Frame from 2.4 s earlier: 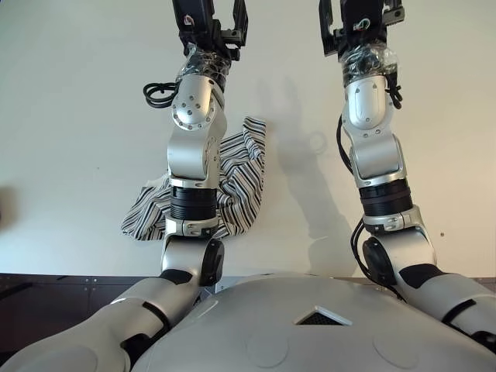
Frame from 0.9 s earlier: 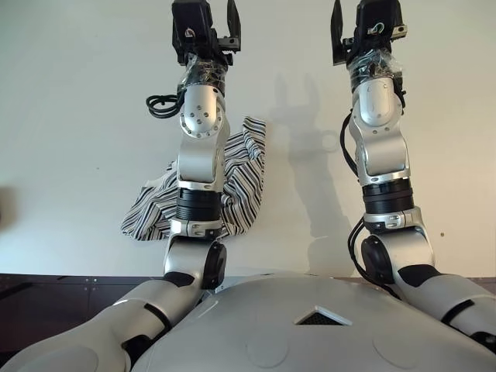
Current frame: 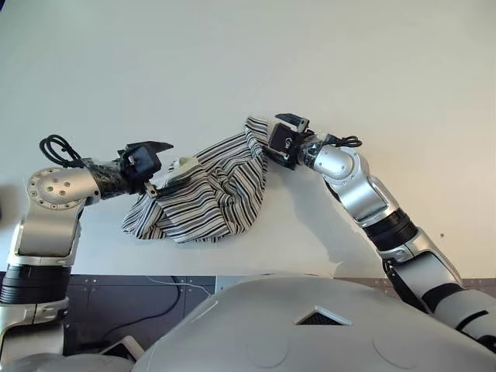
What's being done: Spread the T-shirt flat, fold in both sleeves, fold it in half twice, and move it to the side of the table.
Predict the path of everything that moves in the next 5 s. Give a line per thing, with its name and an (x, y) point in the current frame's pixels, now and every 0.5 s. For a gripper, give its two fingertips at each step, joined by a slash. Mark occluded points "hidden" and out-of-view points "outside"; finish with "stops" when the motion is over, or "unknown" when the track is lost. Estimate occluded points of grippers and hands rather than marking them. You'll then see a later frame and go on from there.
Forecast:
striped T-shirt: (205, 190) (216, 187) (267, 162) (301, 164) (304, 184) (295, 156) (293, 158) (287, 159) (271, 138) (287, 122) (273, 134)
left gripper: (174, 146)/(191, 177) (200, 147)/(215, 180) (211, 131)/(230, 164) (213, 122)/(235, 153) (227, 128)/(248, 157) (219, 105)/(243, 133) (227, 95)/(248, 123) (247, 105)/(258, 139) (210, 72)/(229, 107) (226, 98)/(236, 134) (176, 107)/(194, 140)
right gripper: (275, 115)/(262, 147) (288, 123)/(274, 155) (314, 78)/(290, 108) (318, 99)/(302, 133) (300, 127)/(293, 161) (288, 122)/(281, 156) (279, 146)/(281, 181) (296, 160)/(304, 194) (325, 78)/(314, 118) (354, 87)/(336, 118) (385, 25)/(353, 57)

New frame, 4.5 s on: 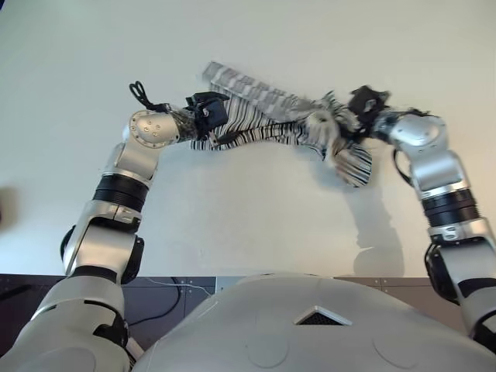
striped T-shirt: (288, 122) (274, 133) (263, 153) (273, 135) (273, 126) (273, 146) (273, 134) (273, 122) (273, 123) (273, 123) (270, 99)
left gripper: (230, 98)/(239, 134) (173, 104)/(191, 137) (228, 155)/(240, 186) (198, 137)/(215, 168) (180, 123)/(200, 154) (187, 122)/(210, 154) (185, 107)/(211, 134) (172, 135)/(189, 164) (177, 162)/(186, 192) (196, 155)/(199, 169) (179, 90)/(179, 94)
right gripper: (351, 92)/(335, 122) (389, 20)/(357, 53) (329, 91)/(310, 122) (368, 101)/(354, 120) (369, 73)/(345, 100) (355, 87)/(332, 115) (356, 86)/(331, 113) (354, 122)/(336, 150) (347, 154)/(339, 185) (342, 157)/(340, 173) (359, 95)/(359, 102)

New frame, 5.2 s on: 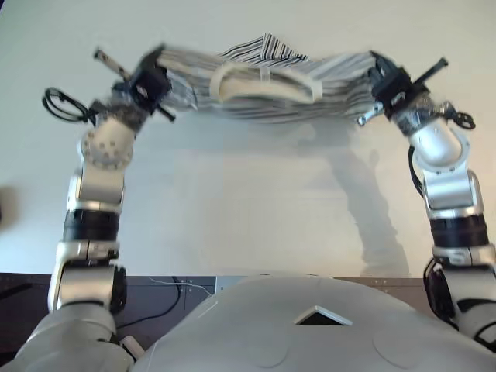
striped T-shirt: (267, 82) (260, 4) (261, 12) (261, 127) (256, 157) (254, 159) (252, 158) (250, 158) (262, 159) (272, 165) (278, 160)
left gripper: (164, 46)/(166, 50) outside outside (194, 198)/(195, 205) (191, 216)/(192, 233) (184, 200)/(190, 220) (176, 175)/(187, 195) (168, 150)/(185, 170) (189, 159)/(207, 178) (203, 168)/(219, 187) (207, 153)/(224, 174)
right gripper: (371, 51)/(370, 59) outside outside (339, 194)/(339, 202) (339, 203)/(337, 221) (343, 191)/(337, 211) (348, 172)/(337, 193) (352, 153)/(337, 175) (372, 163)/(357, 184) (369, 131)/(350, 149) (365, 117)/(345, 135)

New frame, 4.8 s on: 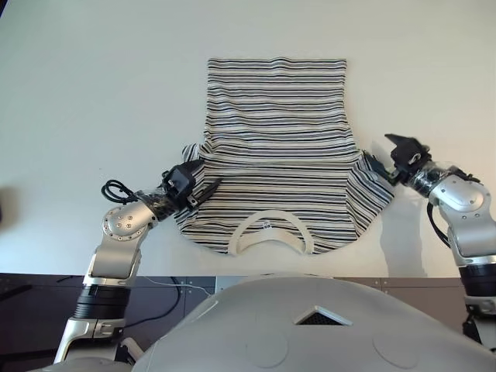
striped T-shirt: (278, 163) (280, 155) (290, 151) (290, 151) (290, 151) (290, 151) (290, 151) (291, 150) (295, 150) stops
left gripper: (205, 160)/(222, 179) (200, 140)/(220, 160) (162, 119)/(183, 138) (144, 149)/(150, 177) (169, 157)/(174, 180) (184, 164)/(186, 178) (185, 165)/(186, 170) (193, 159)/(195, 163) (242, 156)/(241, 161) (258, 165)/(260, 174) (204, 115)/(222, 129)
right gripper: (384, 135)/(363, 150) (350, 100)/(332, 120) (384, 88)/(360, 105) (449, 39)/(412, 46) (445, 51)/(410, 57) (443, 59)/(409, 63) (444, 59)/(410, 64) (446, 59)/(412, 64) (442, 55)/(408, 62) (440, 52)/(407, 59) (413, 157)/(398, 178)

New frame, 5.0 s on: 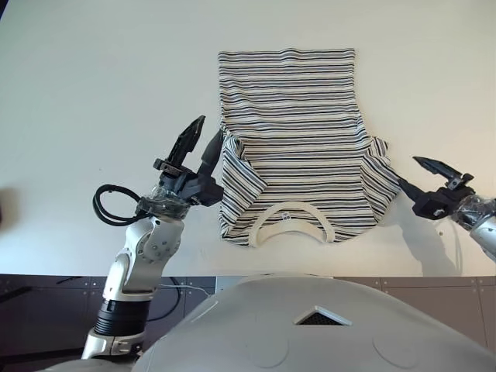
left gripper: (204, 115)/(222, 129) (169, 123)/(188, 130) (172, 132)/(190, 138) (178, 139)/(195, 146) (182, 144)/(198, 150) (184, 143)/(200, 149) (186, 140)/(202, 146) (188, 137)/(204, 144) (177, 144)/(191, 153) (215, 193)/(217, 219) (235, 209)/(236, 230)
right gripper: (413, 157)/(398, 178) (400, 177)/(391, 199) (404, 178)/(398, 199) (404, 166)/(398, 189) (401, 162)/(398, 178) (397, 166)/(398, 172) (382, 156)/(384, 162) (351, 159)/(353, 165) (355, 154)/(346, 169) (368, 200)/(366, 222) (357, 206)/(358, 225)

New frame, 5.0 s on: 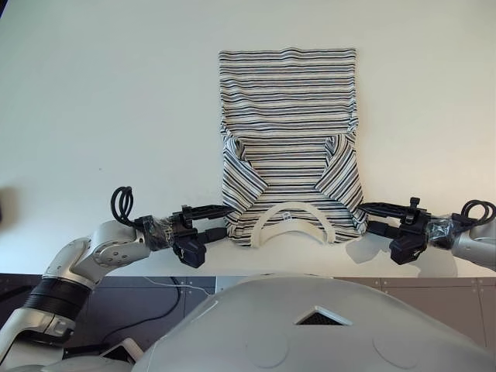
striped T-shirt: (290, 146) (291, 150) (289, 144) (281, 111) (281, 117) (281, 116) (280, 115) (258, 133) (232, 155) stops
left gripper: (235, 209)/(236, 230) (231, 221)/(232, 232) (219, 177)/(220, 182) (188, 41)/(192, 47) (203, 70)/(205, 75) (196, 68)/(215, 76) (172, 50)/(199, 53) (157, 60)/(186, 58) (144, 77)/(175, 72) (130, 66)/(161, 59) (143, 61)/(171, 53)
right gripper: (357, 206)/(358, 225) (356, 219)/(357, 230) (365, 186)/(364, 193) (384, 71)/(381, 77) (361, 73)/(358, 77) (365, 62)/(347, 66) (374, 42)/(348, 54) (321, 101)/(305, 119) (253, 181)/(251, 204) (305, 27)/(285, 49) (281, 105)/(271, 123)

